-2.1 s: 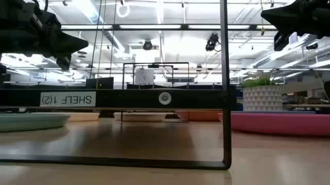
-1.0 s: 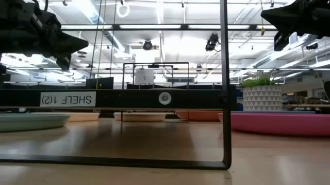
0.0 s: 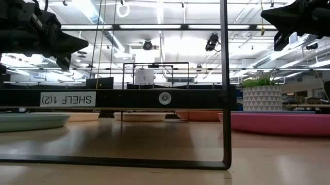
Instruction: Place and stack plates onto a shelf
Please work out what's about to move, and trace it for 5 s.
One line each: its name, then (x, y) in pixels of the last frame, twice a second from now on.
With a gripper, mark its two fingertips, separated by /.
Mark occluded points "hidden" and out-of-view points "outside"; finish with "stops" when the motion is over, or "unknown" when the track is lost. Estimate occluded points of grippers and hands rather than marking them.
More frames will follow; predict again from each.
terracotta orange plate: (199, 115) (199, 115) (199, 115) (199, 115) (199, 115) (199, 115) (201, 87) (186, 67) (164, 78) (147, 86) hidden
robot's left gripper: (90, 48)/(90, 48) (90, 34)/(90, 34) (86, 17)/(86, 17) (86, 16)/(86, 16) (90, 28)/(90, 28) (89, 35)/(89, 35) (88, 34)/(88, 34) (88, 34)/(88, 34) (88, 35)/(88, 35) (88, 37)/(88, 37) (88, 39)/(88, 39)
robot's right gripper: (261, 13)/(261, 14) (260, 10)/(260, 10) (244, 55)/(244, 55) (231, 77)/(232, 78) (210, 103)/(210, 100) (211, 120)/(210, 117) (207, 92)/(207, 91) (185, 34)/(185, 34) (181, 48)/(180, 48) (171, 98)/(170, 97) (176, 82)/(172, 76)

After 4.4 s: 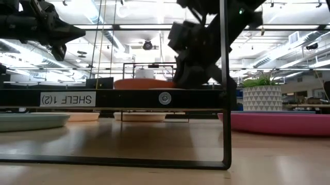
blue plate: (271, 118) (271, 118) (271, 118) (270, 117) (268, 114) (250, 90) (207, 68) (155, 59) (152, 75) (149, 89) (149, 91)
robot's left gripper: (88, 37)/(88, 37) (88, 38)/(88, 38) (88, 40)/(88, 40) (88, 40)/(88, 40) (88, 40)/(88, 40) (88, 40)/(88, 40) (88, 38)/(88, 38) (89, 37)/(89, 37) (90, 39)/(90, 39) (94, 52)/(94, 52) (91, 88)/(91, 87)
robot's right gripper: (171, 95)/(170, 94) (174, 90)/(170, 85) (224, 87)/(222, 84) (252, 115)/(252, 109) (258, 124)/(258, 121) (255, 90)/(254, 90) (218, 45)/(217, 45) (174, 61)/(173, 61) (173, 77)/(170, 73) (187, 71)/(182, 65) (210, 63)/(206, 60)

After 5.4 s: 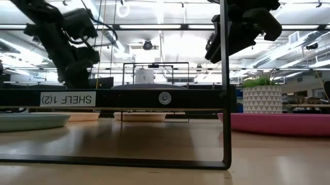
peach plate: (68, 116) (67, 115) (83, 89) (125, 27) (135, 14) (139, 46) (132, 69) (136, 82) (138, 85) stops
black metal shelf with label: (113, 99) (113, 99) (113, 99) (113, 99) (113, 99) (113, 99) (116, 99) (124, 99) stops
robot's left gripper: (90, 103)/(93, 103) (79, 119)/(82, 121) (90, 96)/(90, 96) (124, 10)/(124, 10) (101, 10)/(100, 10) (85, 57)/(83, 57) (84, 47)/(71, 46) (72, 52)/(54, 48) (68, 97)/(61, 98) (73, 114)/(68, 114) (64, 123)/(63, 123)
robot's right gripper: (212, 62)/(207, 59) (219, 64)/(213, 61) (219, 62)/(213, 59) (234, 68)/(227, 63) (244, 48)/(240, 45) (245, 45)/(241, 42) (245, 45)/(241, 42) (244, 45)/(241, 42) (240, 42)/(237, 40) stops

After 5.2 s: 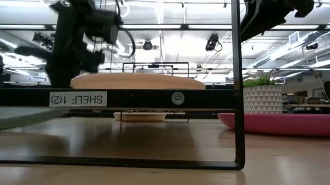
light green plate: (22, 115) (73, 52) (124, 45) (133, 62) (138, 69) stops
pink plate: (281, 124) (281, 124) (281, 124) (281, 124) (281, 124) (279, 120) (276, 114) (273, 107) (262, 82) (245, 45) (231, 15)
robot's left gripper: (64, 102)/(64, 102) (106, 52)/(106, 51) (123, 71)/(124, 71) (129, 75)/(129, 73) (140, 36)/(139, 28) (129, 47)/(126, 44) (126, 54)/(123, 52) (129, 49)/(125, 46) (145, 38)/(139, 39) (180, 18)/(168, 28) (191, 27)/(184, 34)
robot's right gripper: (239, 41)/(235, 39) (239, 41)/(236, 39) (241, 43)/(238, 41) (241, 43)/(237, 41) (253, 69)/(246, 66) (253, 99)/(247, 97) (261, 115)/(257, 114) (255, 112)/(255, 112) (238, 68)/(238, 68) (222, 48)/(222, 49) (219, 43)/(219, 43)

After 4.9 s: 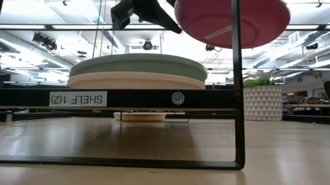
pink plate: (232, 15) (228, 12) (160, 52) hidden hidden hidden hidden hidden hidden hidden hidden
dark green plate: hidden hidden hidden hidden hidden hidden hidden (305, 34) (279, 21) (253, 8) (207, 30)
robot's left gripper: (191, 27)/(181, 37) (186, 30)/(185, 31) (141, 59)/(140, 59) (145, 66)/(140, 70) (126, 48)/(118, 43) (121, 48)/(114, 44) (122, 41)/(115, 38) (164, 21)/(155, 25) (196, 11)/(185, 25) (205, 6)/(198, 16) (188, 23)/(186, 25)
robot's right gripper: (219, 43)/(219, 43) (209, 28)/(208, 32) outside (235, 2)/(232, 10) (298, 60)/(287, 66) outside outside (279, 50)/(279, 50) (242, 39)/(242, 39) (229, 41)/(229, 42) (217, 11)/(216, 17)

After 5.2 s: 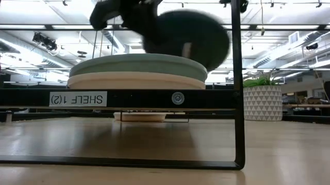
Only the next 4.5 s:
robot's left gripper: (165, 45)/(164, 46) (148, 69)/(146, 71) (145, 42)/(141, 40) (56, 59)/(46, 55) outside outside outside (5, 44)/(4, 44) (103, 45)/(103, 45) (121, 73)/(122, 71)
robot's right gripper: outside/(220, 2) outside outside/(222, 2) (220, 4)/(217, 9) (218, 1)/(215, 6) (218, 1)/(215, 6) stops

